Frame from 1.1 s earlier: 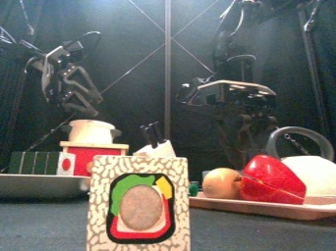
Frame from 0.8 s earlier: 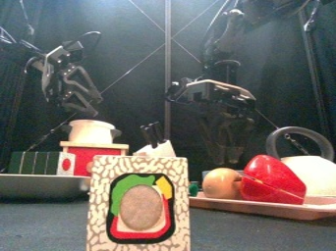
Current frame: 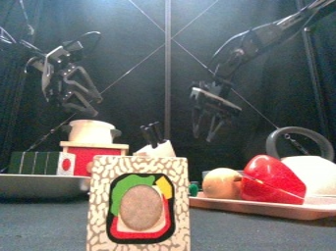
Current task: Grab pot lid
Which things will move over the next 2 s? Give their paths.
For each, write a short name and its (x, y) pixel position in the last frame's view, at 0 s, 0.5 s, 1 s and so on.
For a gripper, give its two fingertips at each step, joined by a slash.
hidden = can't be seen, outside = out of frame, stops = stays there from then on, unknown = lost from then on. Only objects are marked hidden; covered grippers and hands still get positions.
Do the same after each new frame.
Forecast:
right gripper: (196, 137)/(208, 141) (190, 168)/(204, 167) (190, 183)/(203, 183) (191, 186)/(203, 186) (191, 187)/(204, 188)

